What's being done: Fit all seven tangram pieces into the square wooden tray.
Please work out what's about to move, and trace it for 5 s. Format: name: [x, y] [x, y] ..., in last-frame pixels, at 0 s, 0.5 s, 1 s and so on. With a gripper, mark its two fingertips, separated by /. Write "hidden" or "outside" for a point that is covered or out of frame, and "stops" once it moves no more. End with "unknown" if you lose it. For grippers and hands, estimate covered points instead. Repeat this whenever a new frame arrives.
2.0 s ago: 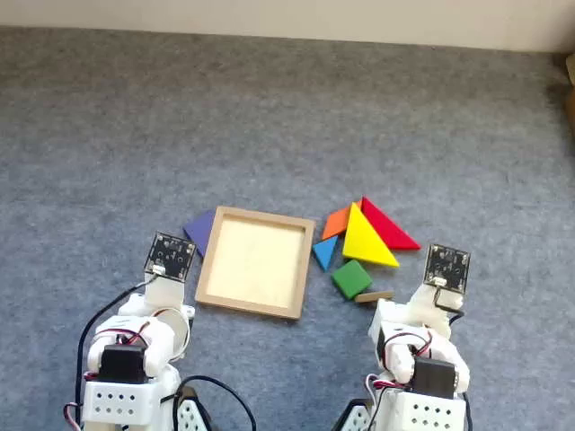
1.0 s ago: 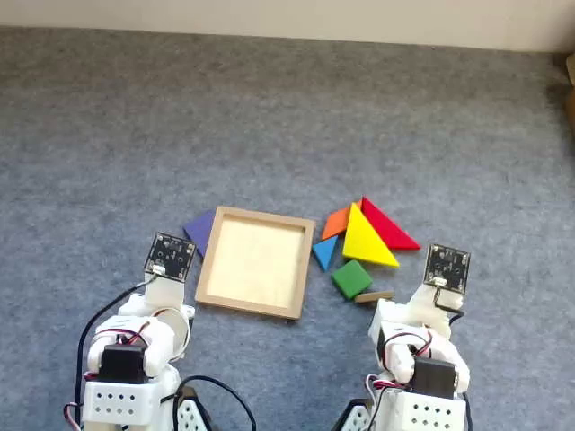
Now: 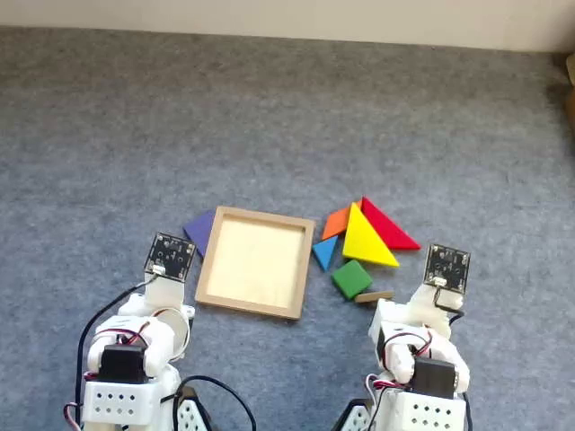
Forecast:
tan small triangle: [375, 297] [376, 305] [377, 310] stops
right gripper: [395, 311]/[402, 312] [412, 297]/[419, 299] [421, 283]/[429, 284] [416, 271]/[424, 272] [399, 263]/[409, 262] [373, 255]/[390, 249] [361, 253]/[383, 244] [352, 253]/[380, 240] [347, 252]/[377, 237] [349, 250]/[379, 236] [350, 248]/[377, 236]

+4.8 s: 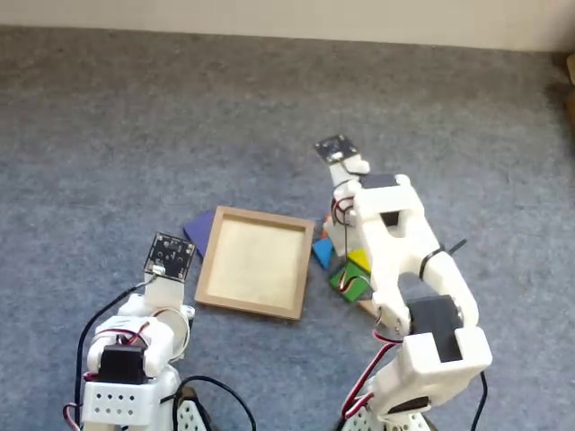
yellow large triangle: [367, 250] [361, 249] [355, 249] [352, 250] [351, 251] [351, 250] hidden hidden hidden hidden [284, 260]
blue small triangle: [324, 251] [322, 251] [318, 251] [316, 250] [315, 249] [313, 245] hidden hidden hidden hidden hidden
right gripper: [353, 247]/[381, 235] [345, 249]/[372, 238] [339, 251]/[364, 240] [337, 251]/[360, 240] [335, 251]/[358, 241] [337, 250]/[359, 240] [330, 250]/[351, 240] [316, 251]/[337, 242] [303, 253]/[324, 244] [288, 256]/[309, 248] [272, 260]/[295, 254]

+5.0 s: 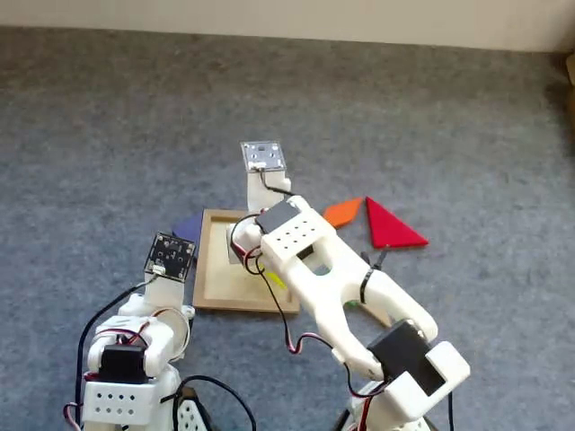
right gripper: [272, 260]/[295, 254] [271, 261]/[294, 256] [271, 263]/[294, 256] [275, 260]/[297, 253] [271, 262]/[295, 255] [273, 261]/[299, 252] [279, 259]/[308, 248] [363, 231]/[394, 223] [373, 236]/[401, 222] [377, 243]/[407, 224] [374, 250]/[409, 226]

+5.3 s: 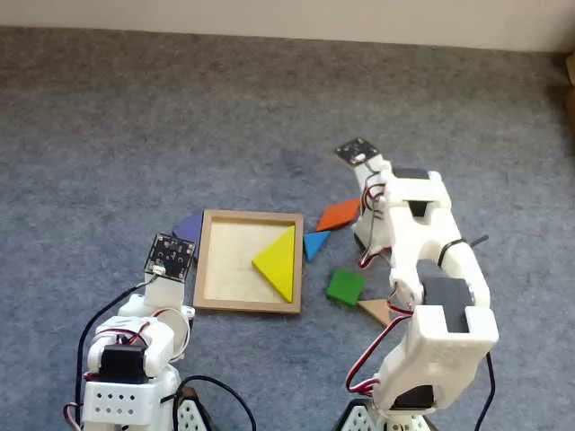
red large triangle: [398, 231] [401, 229] hidden hidden [411, 208] [412, 209] [413, 210] [414, 211] [411, 211] [388, 208] [381, 205]
right gripper: [376, 250]/[410, 225] [382, 245]/[408, 225] [390, 232]/[413, 215] [385, 221]/[412, 205] [388, 214]/[421, 198] [388, 214]/[422, 197] [391, 216]/[422, 198] [394, 218]/[422, 199] [392, 218]/[419, 198] [373, 210]/[401, 191] [361, 200]/[393, 186]

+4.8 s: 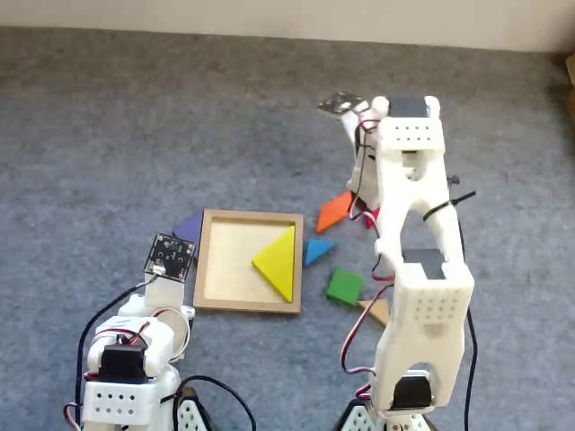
right gripper: [365, 206]/[394, 186] [356, 190]/[393, 186] [357, 192]/[395, 194] [358, 192]/[395, 198] [359, 191]/[394, 199] [361, 193]/[394, 197] [363, 198]/[395, 191] [360, 201]/[394, 187] [354, 196]/[390, 187] [353, 205]/[394, 198] [349, 200]/[389, 190]

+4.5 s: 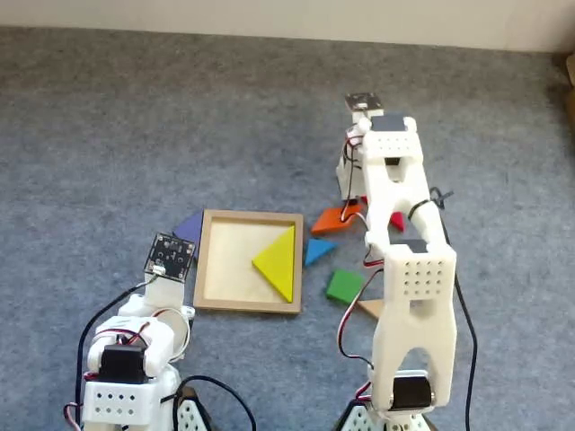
orange parallelogram: [336, 219] [336, 219] [335, 220] [335, 220] [335, 220] [335, 220] [335, 222] [334, 223] [334, 227] stops
right gripper: [353, 205]/[394, 198] [349, 200]/[389, 190] [345, 195]/[385, 182] [341, 190]/[381, 173] [345, 196]/[387, 184] [349, 200]/[392, 192] [352, 200]/[394, 193] [355, 203]/[396, 194] [355, 214]/[394, 201] [356, 225]/[392, 207] [356, 225]/[391, 207]

